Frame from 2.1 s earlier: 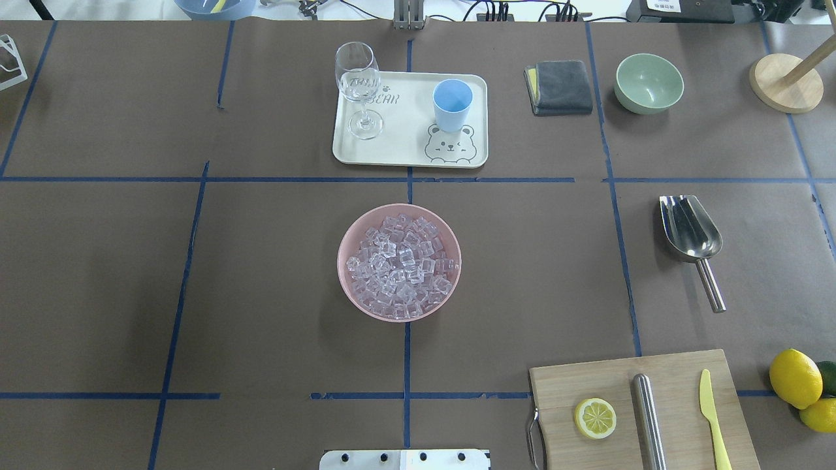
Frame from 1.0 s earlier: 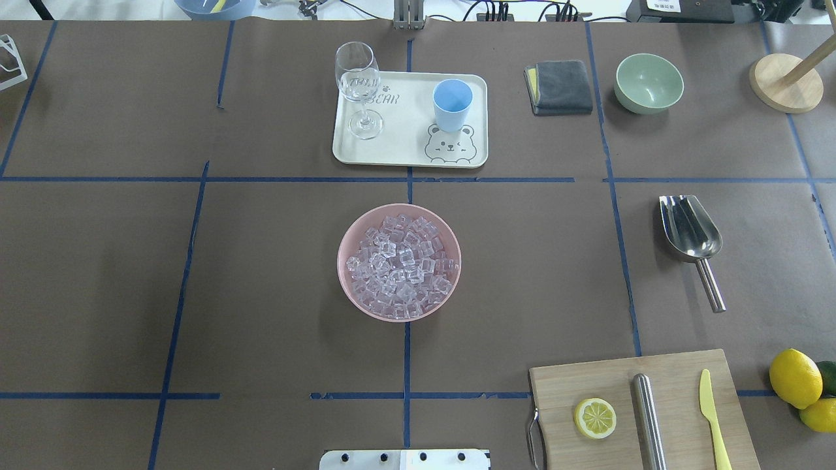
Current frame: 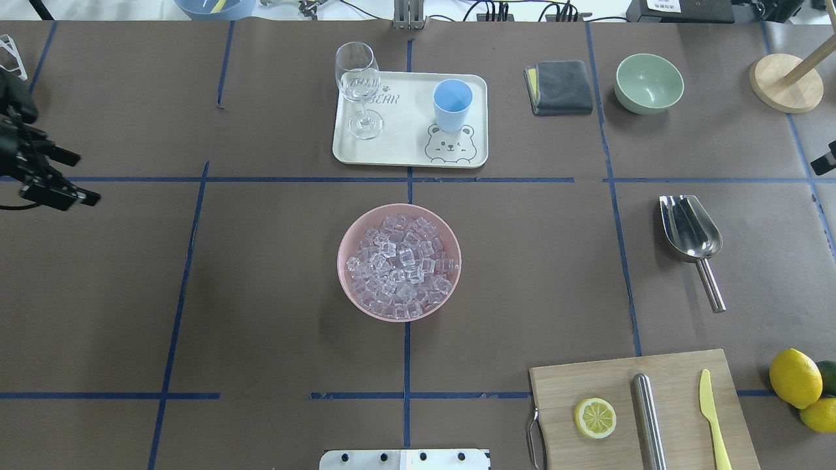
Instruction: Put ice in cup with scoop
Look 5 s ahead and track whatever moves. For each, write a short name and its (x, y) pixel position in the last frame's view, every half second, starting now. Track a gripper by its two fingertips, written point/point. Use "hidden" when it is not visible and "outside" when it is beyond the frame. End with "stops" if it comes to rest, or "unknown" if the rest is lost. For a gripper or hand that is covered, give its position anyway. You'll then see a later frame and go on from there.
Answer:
metal ice scoop: (694, 240) (694, 240) (694, 240) (694, 240) (694, 240) (674, 222) (648, 197) (601, 192) (536, 205) (497, 223) (462, 239)
robot's left gripper: (80, 164)/(97, 199) (244, 218)/(245, 259) (308, 237)/(309, 283) (311, 238)/(313, 284) (312, 237)/(314, 284) (311, 239)/(313, 284) (318, 239)/(319, 284) (329, 238)/(328, 283) stops
robot's right gripper: (815, 172)/outside (768, 224)/(811, 217) (741, 265)/(788, 260) (699, 289)/(748, 287) (688, 300)/(734, 297) (697, 302)/(707, 300) (691, 271)/(701, 268) (636, 251)/(645, 244) (608, 256)/(614, 245) (575, 259)/(581, 247) (549, 253)/(552, 239)

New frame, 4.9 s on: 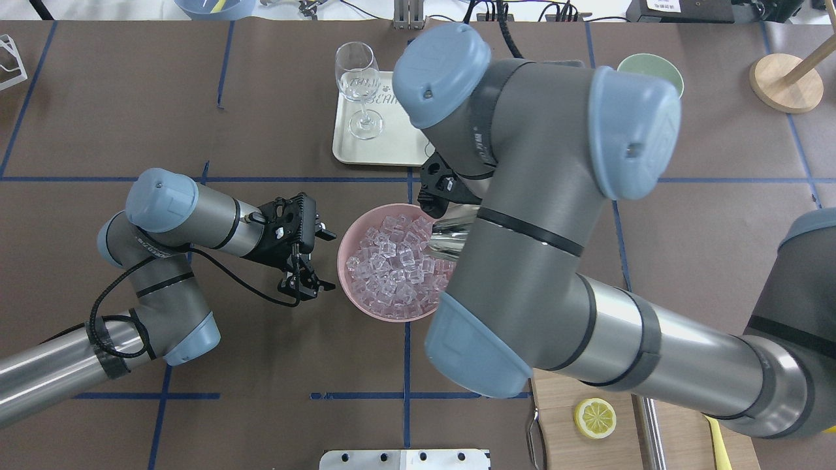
metal ice scoop: (462, 239) hidden hidden hidden hidden hidden (396, 262) (406, 262) (413, 264) stops
robot's right gripper: (552, 253)/(555, 239) (538, 263)/(540, 249) (522, 279)/(524, 265) (505, 285)/(507, 272) (499, 290)/(502, 277) (495, 301)/(500, 290) (487, 305)/(492, 294) (483, 307)/(488, 297) (483, 312)/(489, 302) (478, 311)/(484, 302) (474, 312)/(481, 303)

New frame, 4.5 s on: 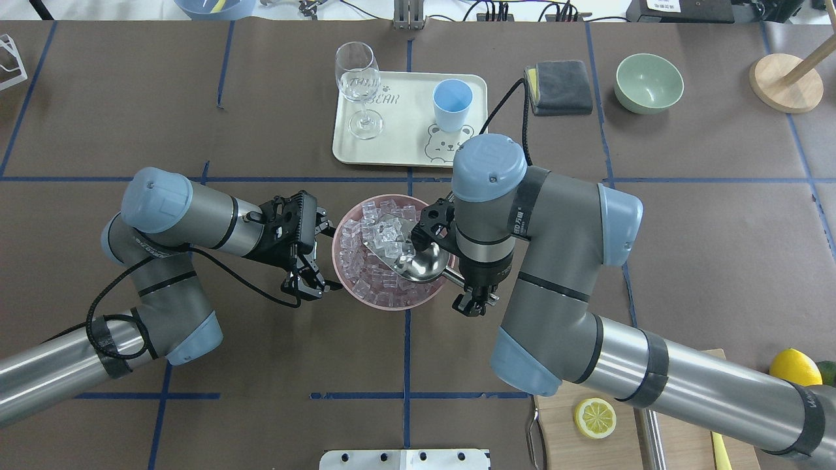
metal ice scoop: (417, 262) (416, 264) (414, 266) (415, 267) (422, 249) (432, 218) (469, 163) (496, 120) (493, 104) (487, 101) (486, 100)
robot's left gripper: (340, 241)/(337, 287) (340, 240)/(337, 287) (340, 237)/(336, 285) (339, 236)/(335, 283) (337, 233)/(334, 281) (333, 228)/(330, 275) (321, 220)/(318, 267) stops
robot's right gripper: (478, 311)/(484, 302) (474, 312)/(481, 303) (469, 320)/(476, 312) (465, 324)/(472, 316) (467, 319)/(473, 311) (470, 297)/(477, 289) (514, 230)/(522, 224) (528, 185)/(537, 180) (528, 166)/(537, 161) (528, 157)/(536, 151) (529, 152)/(537, 146)

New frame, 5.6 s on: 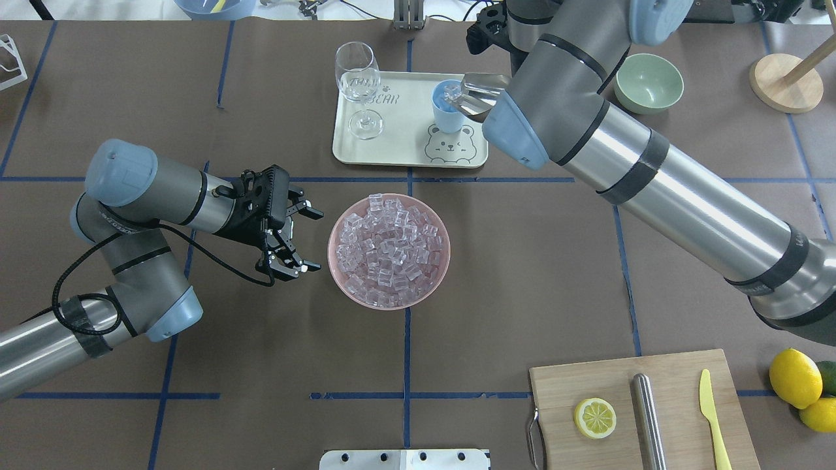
metal ice scoop: (485, 98) (488, 97) (534, 108) (592, 135) (633, 174) (673, 212) (682, 238) (683, 247) stops
robot's left gripper: (319, 221)/(316, 268) (320, 222)/(316, 269) (317, 220)/(313, 266) (299, 203)/(297, 249) (273, 181)/(272, 226) (243, 171)/(244, 213) (222, 163)/(226, 204) (215, 162)/(220, 201) (169, 139)/(182, 175) (29, 132)/(61, 163) outside
robot's right gripper: (536, 142)/(544, 135) (547, 136)/(555, 129) (586, 135)/(593, 126) (666, 185)/(675, 178) (688, 224)/(700, 221) (675, 276)/(686, 276) (686, 306)/(696, 306) (682, 315)/(693, 315) (676, 301)/(718, 303) (764, 244)/(815, 245) outside

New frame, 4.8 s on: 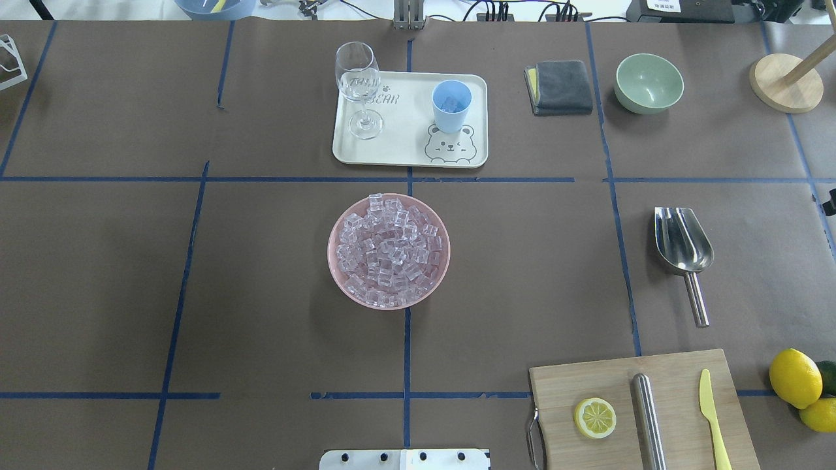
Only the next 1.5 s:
robot's right gripper: (826, 212)/outside outside stops

